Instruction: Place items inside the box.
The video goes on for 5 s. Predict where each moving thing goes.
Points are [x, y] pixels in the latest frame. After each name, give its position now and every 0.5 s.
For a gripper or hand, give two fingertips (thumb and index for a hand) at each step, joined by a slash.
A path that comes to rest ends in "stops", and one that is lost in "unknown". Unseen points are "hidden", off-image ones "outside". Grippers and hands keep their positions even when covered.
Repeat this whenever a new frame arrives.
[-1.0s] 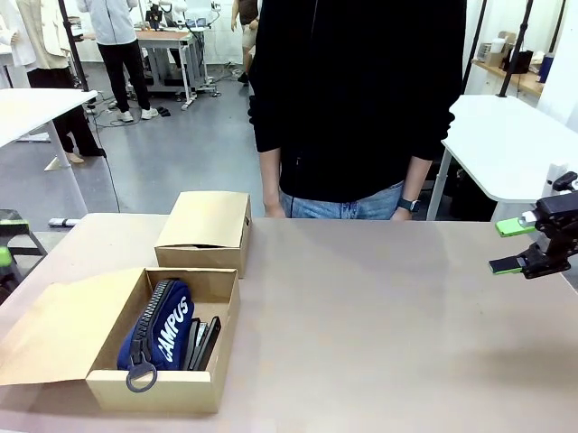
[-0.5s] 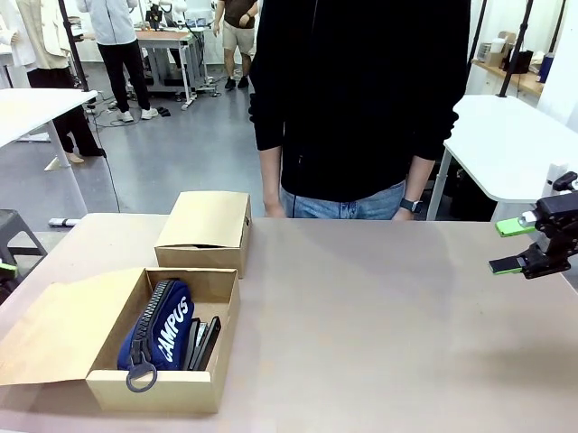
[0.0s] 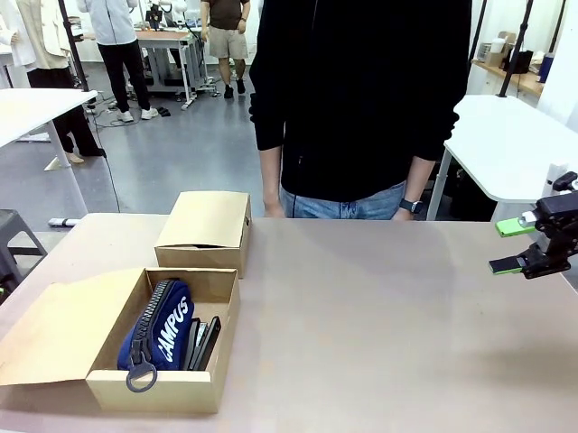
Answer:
large cardboard box with hinged lid: [132, 339] [132, 339] [132, 339] [131, 338] [132, 332] [137, 325] [145, 319] [173, 331] [173, 333] [173, 339] [174, 339]
hand on the left: [284, 232]/[277, 245] [290, 232]/[283, 245] [294, 230]/[287, 244] [297, 229]/[289, 243] [290, 231]/[282, 244] [283, 233]/[276, 246] stops
robot's left gripper: outside outside/[15, 310] [7, 354]/[28, 318] [34, 352]/[59, 316] [57, 347]/[84, 311] [60, 313]/[85, 273] [78, 290]/[101, 248] [164, 264]/[180, 222] [229, 297]/[243, 254] [227, 315]/[241, 275] [213, 304]/[225, 266]

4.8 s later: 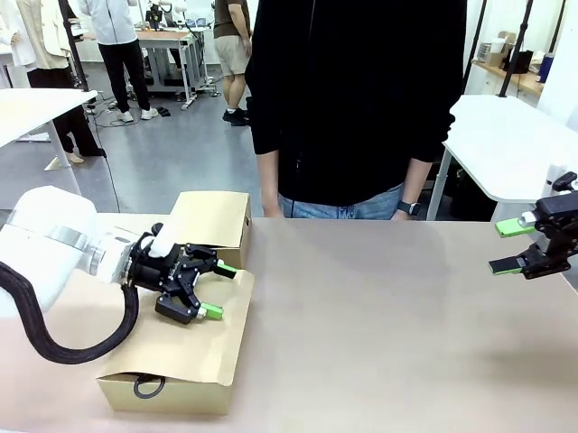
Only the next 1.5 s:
robot's left gripper: [223, 316]/[237, 277] [163, 274]/[179, 240] [48, 241]/[84, 244] [27, 243]/[66, 259]

